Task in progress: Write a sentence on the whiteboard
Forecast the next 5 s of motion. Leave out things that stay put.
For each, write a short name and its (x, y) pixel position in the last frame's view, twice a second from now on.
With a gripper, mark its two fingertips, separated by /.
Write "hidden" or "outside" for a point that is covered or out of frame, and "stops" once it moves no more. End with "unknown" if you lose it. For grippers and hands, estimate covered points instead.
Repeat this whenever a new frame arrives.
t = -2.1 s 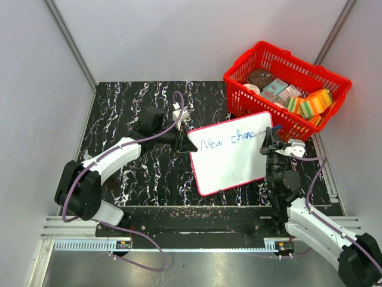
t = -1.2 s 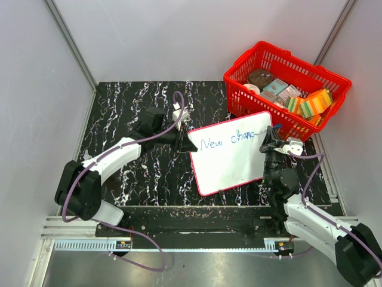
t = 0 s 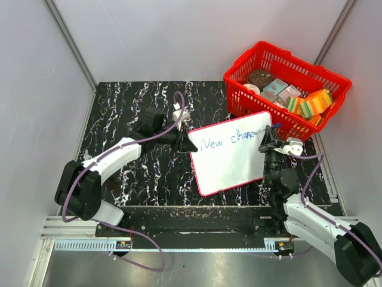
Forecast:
red-framed whiteboard: (233, 152) (233, 152) (234, 152) (234, 152) (234, 152) (234, 152) (234, 152) (234, 153) (230, 154) (225, 156) (224, 157)
blue marker: (267, 130) (267, 131) (271, 131) (276, 132) (276, 132) (272, 131) (273, 128) (265, 122) (256, 135) (263, 138) (270, 138)
robot's left gripper: (196, 148)/(197, 149) (195, 148)/(197, 149) (195, 148)/(197, 149) (196, 148)/(197, 150) (196, 148)/(197, 149) (195, 148)/(197, 149) (195, 148)/(197, 150) (194, 148)/(195, 149) (188, 149)/(189, 150) (178, 150)/(179, 152) (178, 150)/(180, 152)
robot's right gripper: (271, 126)/(271, 126) (271, 128)/(271, 128) (272, 129)/(273, 129) (276, 129)/(276, 129) (279, 130)/(280, 130) (276, 128)/(276, 128) (278, 124)/(278, 124) (268, 118)/(268, 118) (257, 132)/(257, 132) (261, 136)/(261, 136) (269, 134)/(269, 134)

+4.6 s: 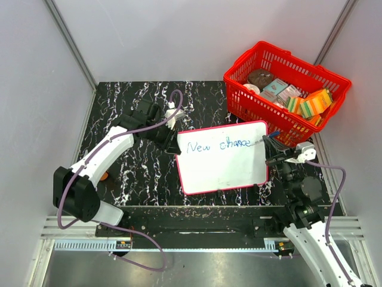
robot's right gripper: (266, 135)/(267, 135) (272, 134)/(272, 134) (276, 137)/(276, 137) (272, 132)/(273, 132) (271, 131)/(271, 131) (271, 130)/(271, 130) (269, 130)/(270, 130) (269, 132)/(269, 132) (271, 133)/(272, 133) (270, 133)/(271, 133) (267, 134)/(268, 134)

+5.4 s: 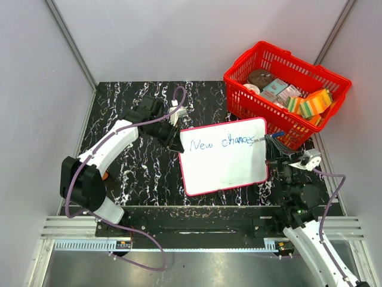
blue marker: (267, 138) (250, 143) (231, 138) (213, 156) (206, 165) (219, 159) (236, 154) (227, 157) (222, 148) (220, 148) (219, 150)
robot's right gripper: (268, 134)/(268, 134) (252, 138)/(252, 138) (234, 133)/(234, 133) (217, 146)/(217, 145) (203, 164)/(203, 164) (218, 156)/(219, 156) (236, 151)/(237, 151) (227, 154)/(228, 154) (225, 136)/(225, 136) (218, 149)/(219, 148) (221, 146)/(221, 146)

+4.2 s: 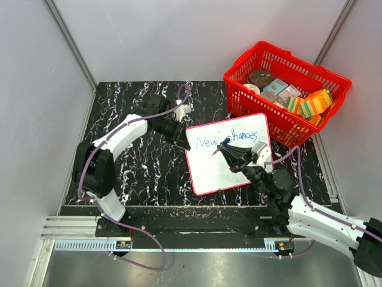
blue marker: (221, 147) (220, 149) (218, 150) (217, 152) (214, 152) (214, 151) (217, 149) (215, 150) (213, 152) (218, 149) (218, 149)
robot's right gripper: (220, 144)/(220, 143) (220, 148)/(220, 148) (220, 147)/(220, 146) (217, 148)/(217, 148) (214, 148)/(214, 147) (215, 147)/(215, 147) (217, 146)/(217, 146) (215, 145)/(215, 145) (213, 147)/(213, 147) (218, 144)/(218, 144) (218, 143)/(219, 143)

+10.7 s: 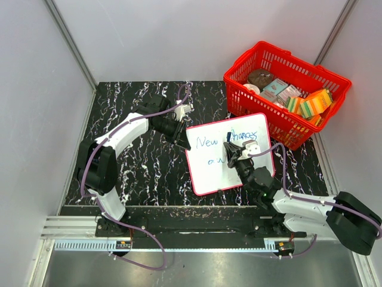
blue marker: (227, 147) (228, 145) (237, 144) (235, 144) (233, 145) (230, 145) (232, 145) (232, 145) (239, 144) (247, 143) (249, 143)
robot's right gripper: (227, 142)/(228, 142) (228, 139)/(229, 139) (238, 139)/(238, 139) (233, 142)/(233, 142) (232, 141)/(232, 141) (231, 140)/(232, 140) (234, 140)/(235, 140) (232, 141)/(232, 140) (237, 138)/(237, 138) (248, 138)/(249, 138) (249, 139)/(249, 139)

